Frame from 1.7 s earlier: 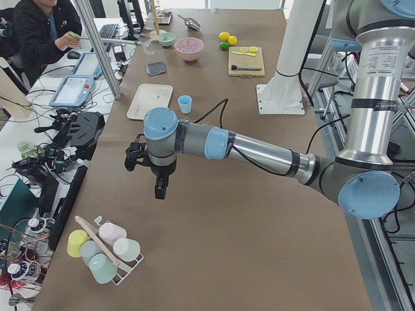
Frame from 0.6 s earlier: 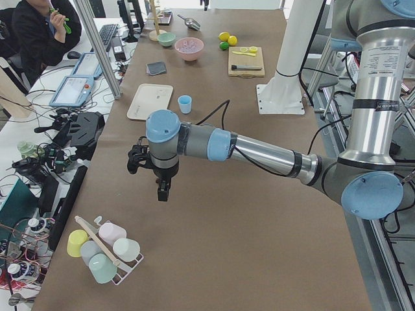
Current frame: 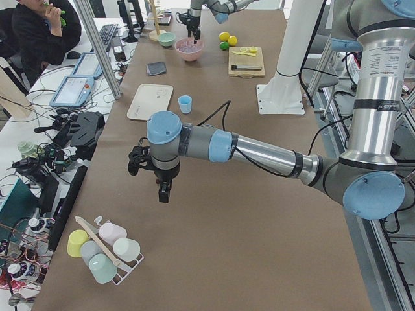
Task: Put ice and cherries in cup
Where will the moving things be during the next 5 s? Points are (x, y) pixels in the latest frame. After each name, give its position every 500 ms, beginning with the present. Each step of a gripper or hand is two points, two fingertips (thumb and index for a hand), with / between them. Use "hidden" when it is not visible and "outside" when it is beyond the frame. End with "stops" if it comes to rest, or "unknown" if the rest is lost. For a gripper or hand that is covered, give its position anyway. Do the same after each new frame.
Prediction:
clear ice cube: (189, 45) (189, 45) (189, 45) (189, 45) (189, 45) (189, 45) (189, 45) (189, 45) (188, 44) (188, 46) (184, 63)
robot's right gripper: (192, 42)/(187, 35) (189, 44)/(185, 36) (189, 43)/(187, 33) (191, 42)/(186, 33) (193, 45)/(188, 38) (192, 45)/(188, 39) (190, 44)/(186, 38) (190, 44)/(186, 39) (188, 42)/(186, 39) (182, 42)/(181, 39) (175, 58)/(175, 56)

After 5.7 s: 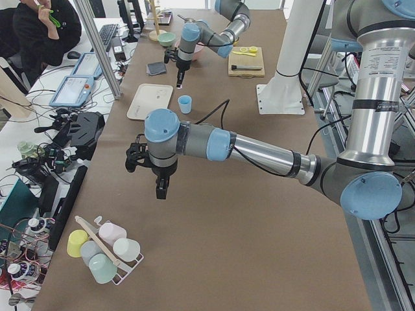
clear ice cube: (179, 87) (182, 94) (185, 99) hidden hidden hidden hidden hidden hidden hidden hidden
clear ice cube: hidden hidden hidden (188, 51) (188, 51) (188, 51) (188, 50) (187, 49) (187, 49) (186, 56) (184, 75)
robot's right gripper: (176, 86)/(176, 84) (181, 95)/(181, 92) (182, 96)/(182, 92) (176, 72)/(176, 64) (180, 49)/(178, 42) (185, 50)/(182, 45) (186, 52)/(184, 48) (187, 51)/(186, 48) (189, 50)/(188, 48) (179, 47)/(179, 45) (175, 75)/(176, 72)

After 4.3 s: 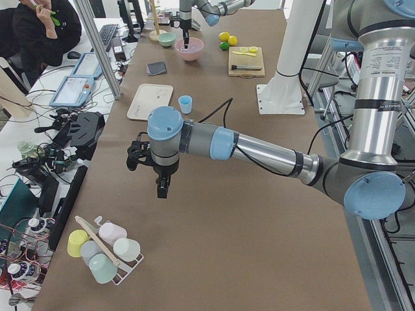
clear ice cube: (186, 48) (185, 67) (183, 86) hidden hidden hidden hidden hidden hidden hidden hidden
robot's right gripper: (184, 48)/(183, 46) (177, 59)/(177, 57) (178, 90)/(179, 87) (181, 96)/(181, 93) (181, 87)/(181, 78) (187, 56)/(184, 48) (190, 46)/(187, 38) (188, 47)/(188, 41) (184, 51)/(187, 46) (185, 53)/(187, 49) (188, 54)/(189, 51)

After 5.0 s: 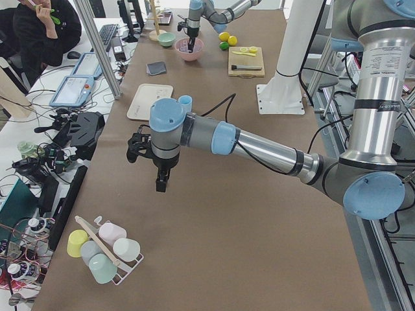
human hand: (38, 6)/(45, 8) (38, 6)/(45, 8) (38, 6)/(45, 8) (38, 6)/(45, 8) (38, 6)/(45, 8) (39, 6)/(46, 8) (40, 6)/(47, 9) (41, 6)/(48, 10) (44, 7)/(50, 11) stops
robot's left gripper: (162, 189)/(168, 166) (163, 189)/(168, 166) (163, 189)/(168, 166) (163, 189)/(168, 166) (163, 190)/(168, 167) (164, 191)/(168, 168) (163, 191)/(168, 168) (160, 183)/(165, 161) (159, 167)/(166, 149) (162, 185)/(170, 167) (160, 185)/(170, 170)
robot's right gripper: (188, 54)/(189, 51) (189, 53)/(189, 51) (183, 45)/(184, 43) (178, 73)/(180, 70) (179, 93)/(181, 90) (181, 97)/(184, 92) (185, 71)/(186, 64) (184, 32)/(183, 26) (195, 5)/outside (203, 3)/outside (210, 2)/outside

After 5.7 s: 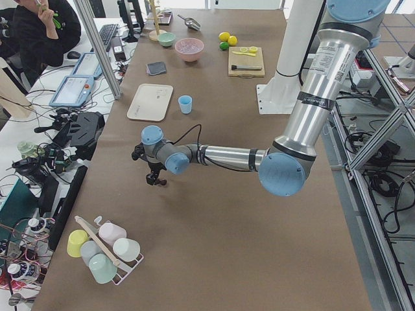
pair of dark red cherries: (161, 182) (161, 182) (160, 168) (158, 145) (166, 120) (181, 99) (183, 100) stops
robot's left gripper: (155, 184)/(165, 170) (160, 187)/(168, 175) (161, 185)/(165, 179) (156, 163)/(157, 159) (168, 117)/(168, 114) (184, 98)/(183, 95) (188, 94)/(188, 91) (188, 96)/(188, 91) (177, 108)/(178, 95) (156, 149)/(159, 133) (163, 204)/(169, 182)

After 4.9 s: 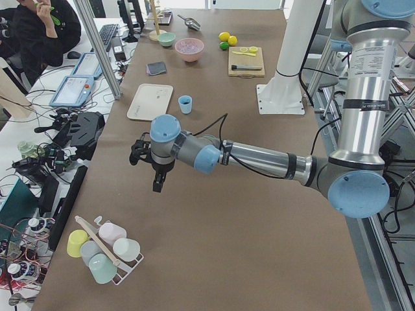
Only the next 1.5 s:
robot's left gripper: (159, 189)/(165, 169) (168, 222)/(176, 197) (174, 236)/(182, 210) (178, 236)/(185, 211)

